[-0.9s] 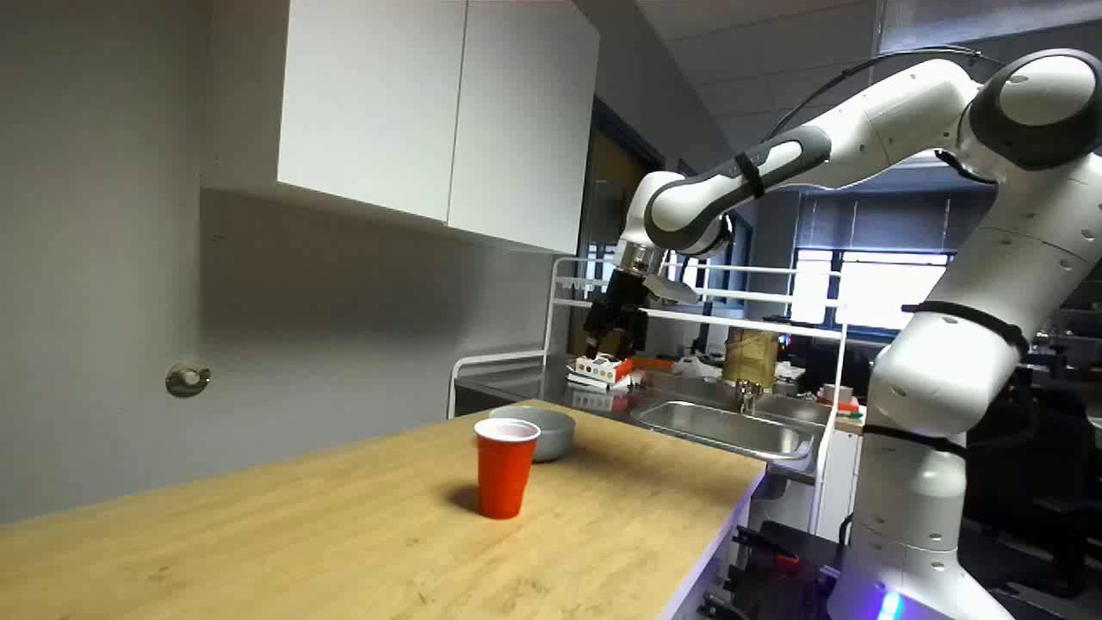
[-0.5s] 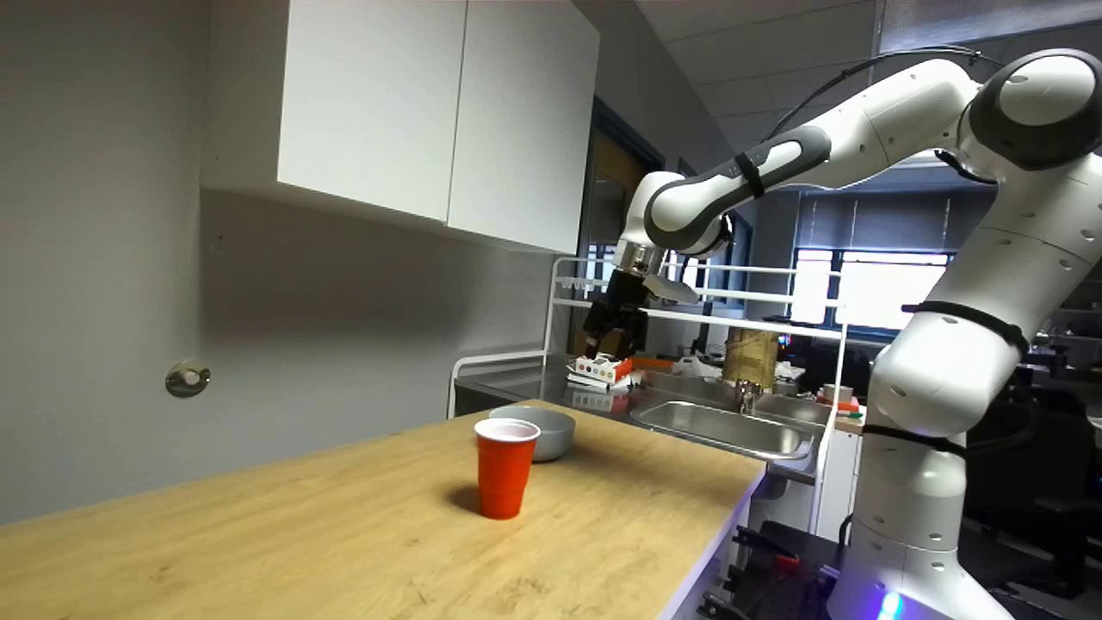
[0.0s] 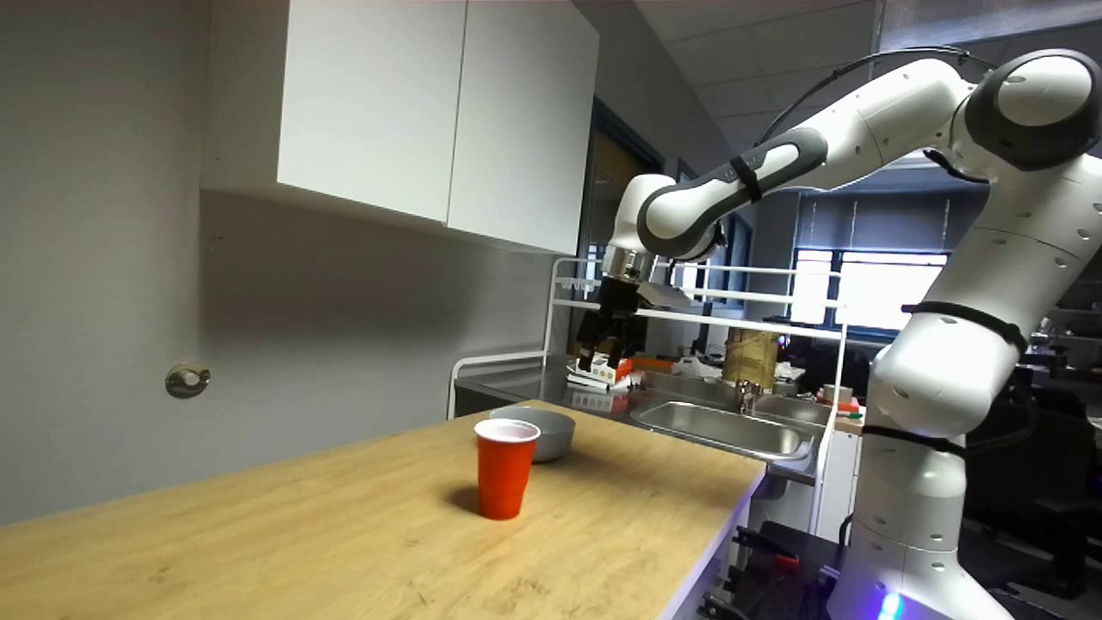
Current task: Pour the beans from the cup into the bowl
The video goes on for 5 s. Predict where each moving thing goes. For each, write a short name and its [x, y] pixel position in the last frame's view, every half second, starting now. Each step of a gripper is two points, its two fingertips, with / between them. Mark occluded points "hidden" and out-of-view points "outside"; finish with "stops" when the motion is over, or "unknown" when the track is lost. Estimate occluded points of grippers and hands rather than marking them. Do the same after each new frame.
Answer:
red plastic cup: [504, 467] [504, 467] [504, 467] [504, 467] [504, 467] [506, 453] [507, 438] [507, 424] [502, 409] [498, 394] [502, 392]
gripper: [611, 364]/[585, 366] [575, 384]/[554, 401] [540, 394]/[526, 421] [510, 429]/[502, 458] [499, 452]/[493, 471] [495, 459]/[494, 461] [502, 433]/[501, 435] [505, 404]/[505, 404] [495, 396]/[495, 396] [504, 377]/[503, 377] [512, 366]/[513, 366]

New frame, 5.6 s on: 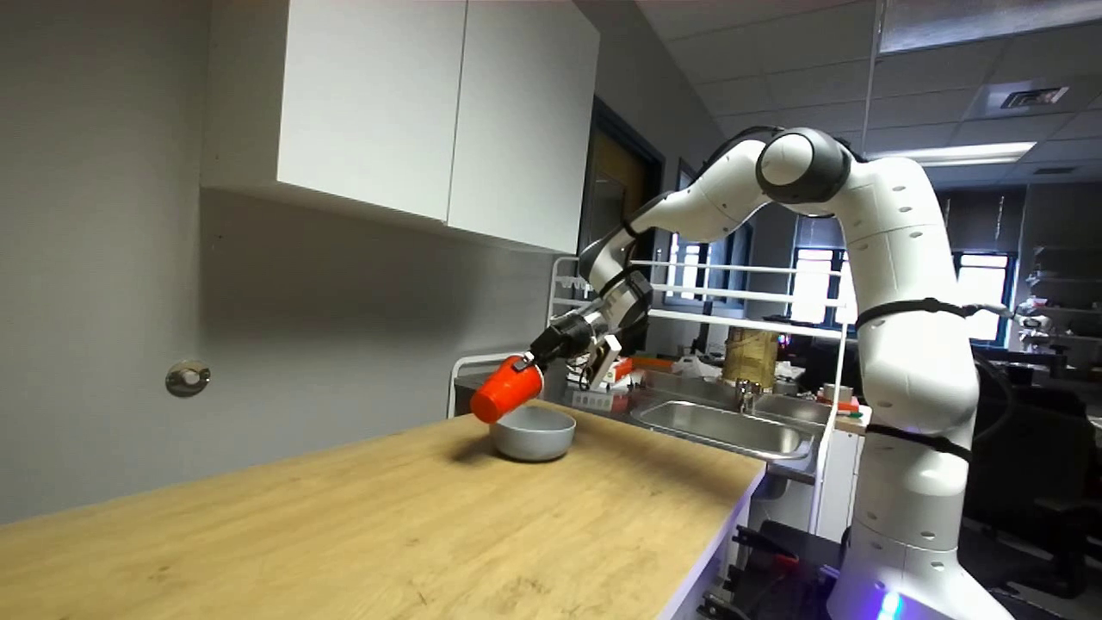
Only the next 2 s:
red plastic cup: [508, 389] [504, 387] [503, 381] [500, 375] [502, 365]

